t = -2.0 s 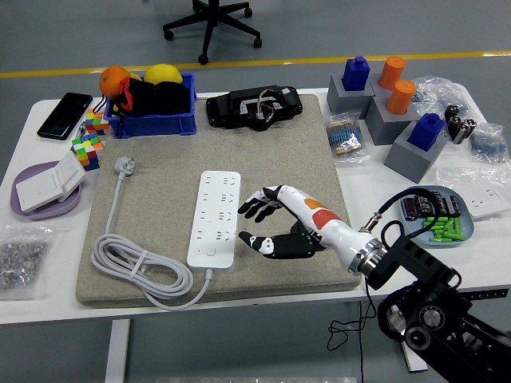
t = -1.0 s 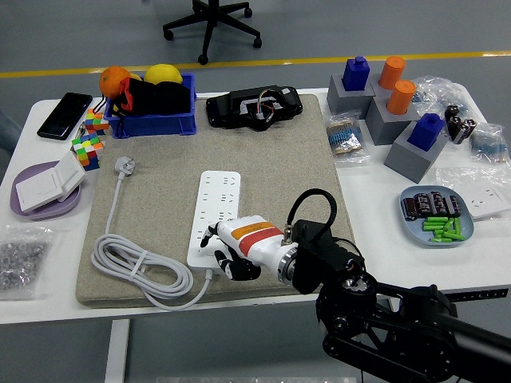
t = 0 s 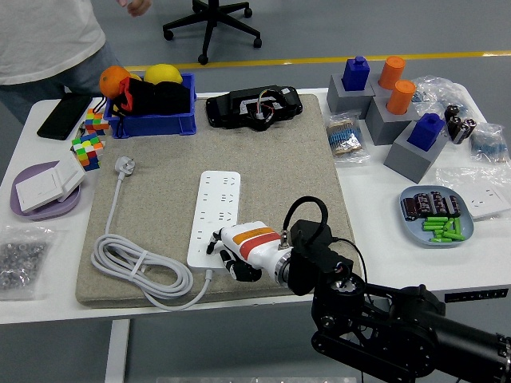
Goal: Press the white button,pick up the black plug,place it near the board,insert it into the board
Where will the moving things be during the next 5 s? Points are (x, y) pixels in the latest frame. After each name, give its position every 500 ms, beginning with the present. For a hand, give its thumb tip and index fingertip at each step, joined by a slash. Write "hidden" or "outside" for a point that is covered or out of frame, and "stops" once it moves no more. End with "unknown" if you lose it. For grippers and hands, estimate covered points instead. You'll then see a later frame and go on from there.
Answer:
black power adapter plug: hidden hidden hidden (311, 235) (311, 235) (311, 235) (311, 235) (311, 235) (310, 235) (300, 229) (277, 214)
white and black robot hand: (221, 252)/(208, 253) (221, 251)/(208, 252) (205, 218)/(188, 219) (247, 207)/(233, 179) (278, 233)/(282, 180) (301, 242)/(304, 208) (308, 244)/(311, 220) (308, 245)/(313, 224) (306, 246)/(311, 225) (296, 241)/(300, 219) (273, 227)/(275, 203)
human hand on the left: outside (18, 32)/(18, 43) (70, 41)/(69, 50) (69, 27)/(71, 35) (63, 25)/(65, 33) (61, 16)/(61, 23) (60, 17)/(61, 25) (62, 20)/(63, 28) (65, 23)/(67, 32) (67, 26)/(68, 34) (67, 28)/(69, 37)
human hand on the right: (122, 5)/(133, 14) (176, 144)/(221, 153) (196, 184)/(243, 186) (196, 188)/(243, 188) stops

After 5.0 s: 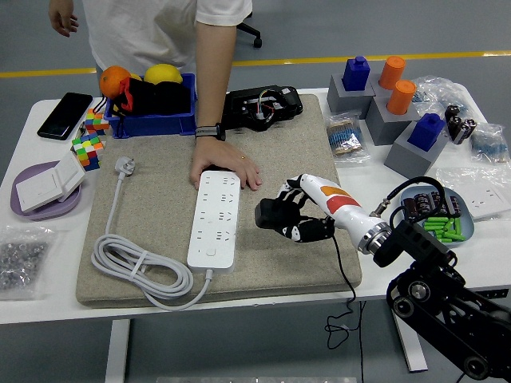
black power adapter plug: (277, 214) (244, 223) (225, 222) (232, 223) (232, 223) (230, 226) (230, 225) (225, 229) (229, 228) (228, 234) (229, 235)
white and black robot hand: (273, 227)/(275, 203) (240, 234)/(240, 208) (223, 234)/(219, 208) (229, 234)/(226, 208) (228, 234)/(226, 209) (226, 237)/(223, 212) (227, 236)/(224, 211) (222, 240)/(218, 215) (226, 239)/(222, 214) (224, 245)/(221, 219) (225, 247)/(223, 223)
human hand on the left: (67, 28)/(69, 37) (65, 29)/(67, 37) (66, 30)/(68, 39) (66, 31)/(68, 39) (68, 39)/(69, 48) (38, 85)/(41, 91) (18, 106)/(30, 110) (15, 105)/(28, 112) stops
human hand on the right: (197, 188)/(244, 188) (196, 188)/(243, 188) (196, 188)/(244, 188) (196, 188)/(244, 188) (196, 188)/(244, 188) (195, 189)/(242, 186) (193, 190)/(241, 184) (188, 191)/(239, 184) stops

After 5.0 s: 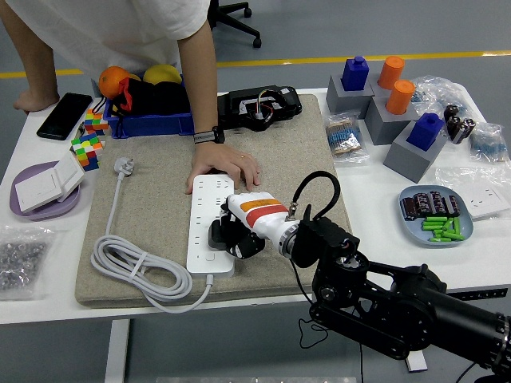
white and black robot hand: (225, 247)/(223, 223) (225, 250)/(224, 225) (221, 244)/(218, 220) (223, 247)/(220, 223) (225, 247)/(220, 222) (224, 247)/(218, 221) (222, 253)/(218, 223) (215, 257)/(210, 218) (201, 253)/(188, 211) (196, 252)/(183, 224) (206, 251)/(190, 233)
human hand on the left: (14, 106)/(27, 113) (14, 106)/(28, 113) (14, 106)/(28, 113) (14, 106)/(28, 113) (14, 106)/(28, 113) (14, 106)/(28, 113) (14, 106)/(28, 113) (14, 106)/(28, 113) (15, 106)/(28, 113) (14, 103)/(22, 110) (8, 83)/(2, 93)
human hand on the right: (187, 193)/(236, 188) (188, 193)/(236, 188) (188, 193)/(236, 188) (188, 193)/(236, 188) (188, 192)/(236, 188) (188, 192)/(236, 188) (188, 193)/(236, 188) (188, 193)/(237, 188) (187, 193)/(237, 188) (183, 167)/(229, 162) (152, 58)/(178, 55)

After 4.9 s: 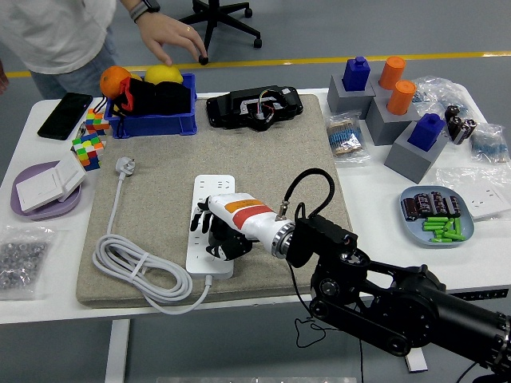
white and black robot hand: (207, 249)/(192, 230) (200, 261)/(185, 244) (176, 211)/(161, 188) (287, 161)/(283, 124) (359, 147)/(371, 106) (407, 147)/(427, 110) (422, 148)/(441, 117) (432, 150)/(448, 122) (432, 154)/(447, 130) (425, 155)/(441, 132) (420, 154)/(435, 129)
human hand on the right: (170, 64)/(198, 61) (80, 35)/(97, 33) outside outside outside outside outside outside outside outside outside

